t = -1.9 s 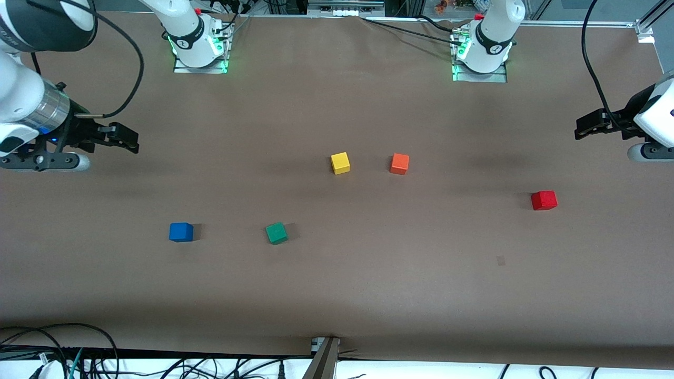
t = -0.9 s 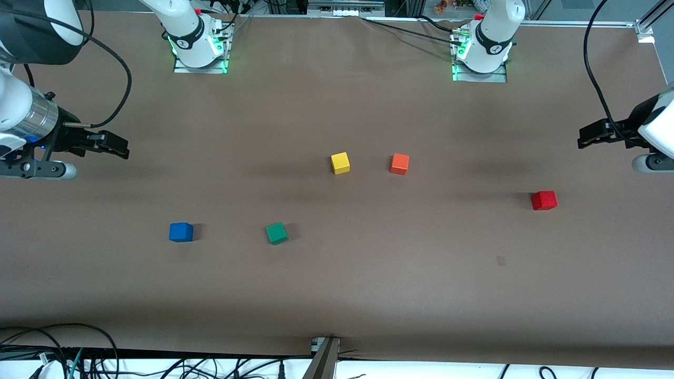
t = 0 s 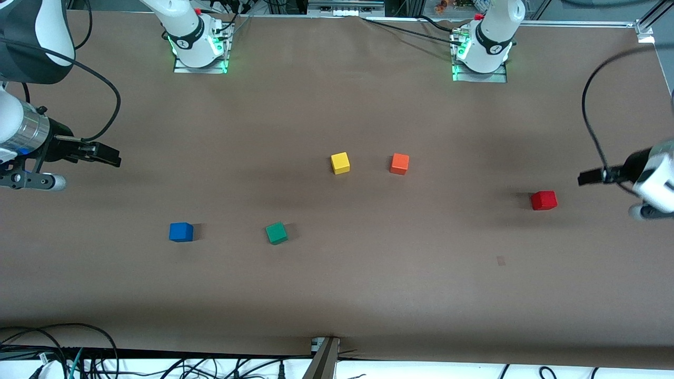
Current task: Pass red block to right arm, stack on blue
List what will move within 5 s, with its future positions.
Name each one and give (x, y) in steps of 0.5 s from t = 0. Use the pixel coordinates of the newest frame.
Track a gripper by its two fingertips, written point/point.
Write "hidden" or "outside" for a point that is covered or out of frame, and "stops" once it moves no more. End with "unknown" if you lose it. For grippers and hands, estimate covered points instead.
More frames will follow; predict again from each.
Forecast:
red block: (544, 200) (544, 200) (544, 200) (544, 200) (546, 201) (553, 206) (533, 204) (472, 194) (407, 184) (353, 175) (300, 167)
robot's left gripper: (580, 182)/(618, 179) (563, 209)/(596, 206) (541, 204)/(569, 203) (534, 198)/(562, 198) (538, 198)/(555, 197) (549, 202)/(566, 202) (534, 194)/(551, 204) (471, 182)/(482, 201) (398, 167)/(405, 189) (325, 150)/(331, 172) (305, 152)/(310, 176)
robot's right gripper: (79, 160)/(117, 163) (79, 160)/(117, 163) (78, 159)/(116, 163) (79, 160)/(117, 164) (80, 161)/(119, 165) (81, 161)/(119, 165) (81, 161)/(119, 165) (81, 166)/(120, 169) (89, 156)/(130, 156) (100, 137)/(139, 131) (151, 135)/(179, 125)

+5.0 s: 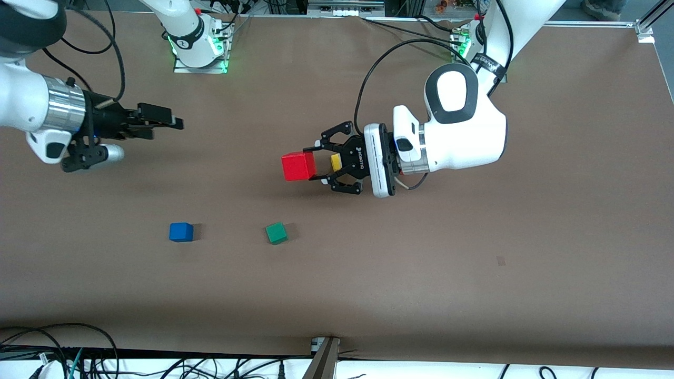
red block: (298, 166) (295, 169) (292, 172) (286, 176) (281, 178) (279, 180) (280, 181) (280, 182) (271, 185) (245, 190) (205, 192)
robot's left gripper: (305, 152)/(310, 176) (302, 155)/(307, 179) (297, 159)/(303, 182) (294, 161)/(300, 184) (287, 165)/(292, 188) (286, 166)/(292, 189) (286, 167)/(292, 191) (286, 168)/(292, 192) (287, 163)/(295, 197) (296, 170)/(308, 208) (360, 209)/(374, 237)
robot's right gripper: (153, 135)/(180, 125) (190, 145)/(193, 142) (221, 167)/(205, 175) (272, 182)/(260, 194) (279, 183)/(269, 196) (280, 185)/(271, 195) (281, 186)/(274, 194) (281, 188)/(274, 194) (275, 190)/(268, 197) (244, 198)/(242, 202) (195, 202)/(204, 200)

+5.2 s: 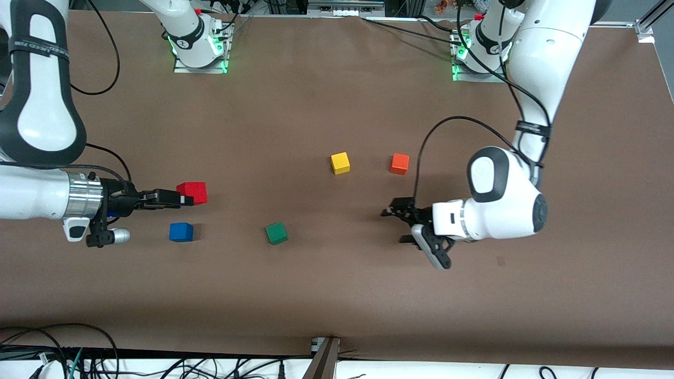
red block: (192, 193) (168, 208) (174, 222) (175, 227) stops
robot's left gripper: (383, 213)/(400, 238) (484, 215)/(509, 234) (553, 214)/(587, 231) (589, 203)/(627, 219) (586, 182)/(629, 184) (581, 146)/(624, 144) (572, 134)/(614, 132) (568, 137)/(610, 136) stops
robot's right gripper: (181, 204)/(192, 202) (152, 219)/(169, 216) (159, 231)/(177, 228) (164, 235)/(181, 233) stops

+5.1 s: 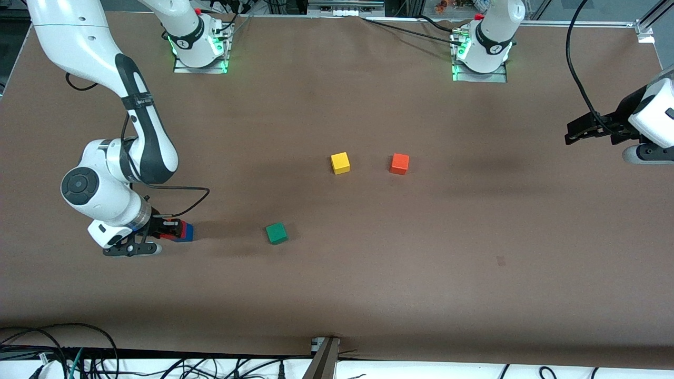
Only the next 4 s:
robot's right gripper: (160, 236)/(178, 235) (160, 236)/(178, 235) (160, 236)/(178, 235) (160, 236)/(178, 236) (157, 236)/(180, 236) (152, 236)/(182, 236) (139, 237)/(170, 237) (107, 196)/(143, 196) (76, 131)/(117, 130)

